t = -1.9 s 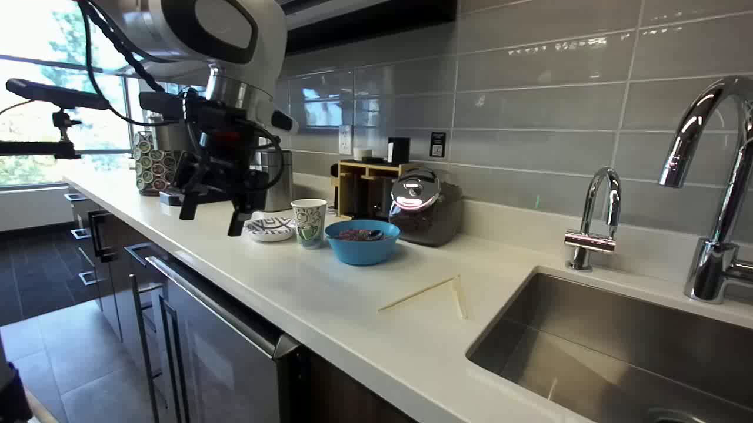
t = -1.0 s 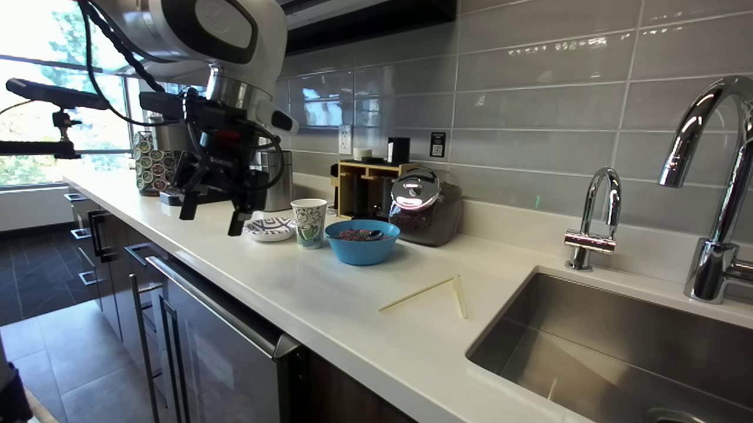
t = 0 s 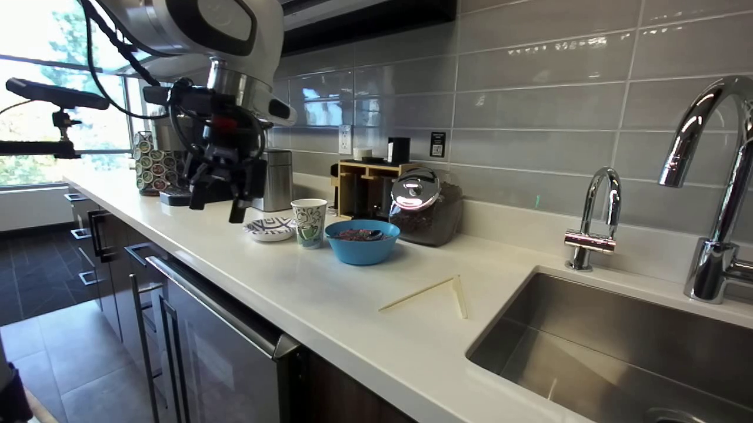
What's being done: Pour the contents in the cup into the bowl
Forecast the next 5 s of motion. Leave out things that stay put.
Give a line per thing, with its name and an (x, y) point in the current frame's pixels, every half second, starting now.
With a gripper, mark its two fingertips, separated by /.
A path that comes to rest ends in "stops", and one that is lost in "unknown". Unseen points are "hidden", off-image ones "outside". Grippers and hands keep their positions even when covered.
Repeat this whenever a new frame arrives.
patterned paper cup: (309, 223) (309, 223) (309, 223) (309, 223) (309, 223) (309, 223) (309, 223) (303, 216) (289, 203) (271, 189) (248, 178)
gripper: (237, 223)/(199, 211) (242, 186)/(226, 177) (275, 178)/(272, 167) (298, 184)/(304, 174) (301, 194)/(309, 186) (311, 203)/(317, 197) (315, 210)/(317, 208) (310, 202)/(310, 202) (297, 183)/(297, 183) (271, 174)/(270, 173) (244, 162)/(244, 162)

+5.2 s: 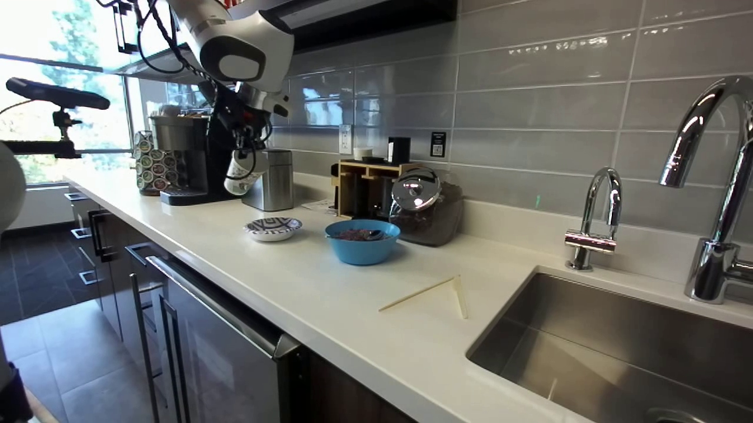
patterned paper cup: (242, 174) (237, 169) (237, 172) (238, 175) (239, 166) (242, 157) (247, 163) (249, 165) (249, 163) (249, 163) (248, 157)
gripper: (241, 158)/(241, 157) (240, 155)/(239, 154) (244, 161)/(243, 160) (245, 163)/(244, 162) (244, 155)/(244, 153) (252, 147)/(252, 146) (258, 156)/(258, 154) stops

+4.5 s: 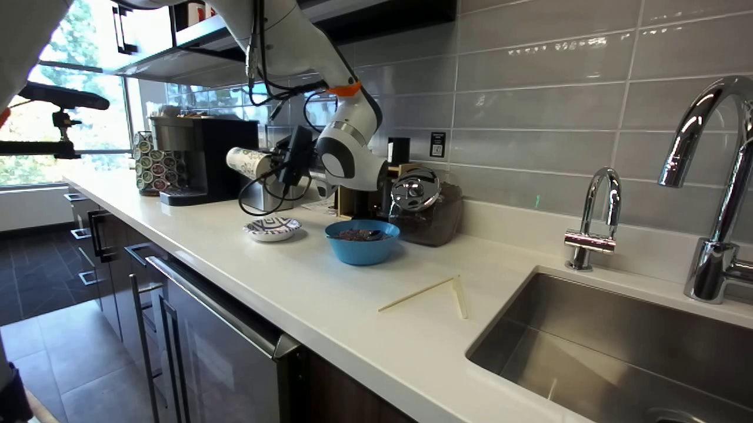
patterned paper cup: (249, 163) (248, 157) (247, 151) (246, 147) (242, 153) (253, 162) (276, 171) (298, 180) (327, 187) (326, 200) (322, 211)
gripper: (262, 156)/(262, 155) (257, 153)/(258, 152) (258, 147)/(258, 146) (259, 140)/(260, 138) (251, 147)/(252, 146) (254, 148)/(254, 147) (274, 161)/(274, 160) (295, 166)/(294, 165) (318, 173)/(318, 173) (318, 188)/(317, 188) (314, 197)/(313, 197)

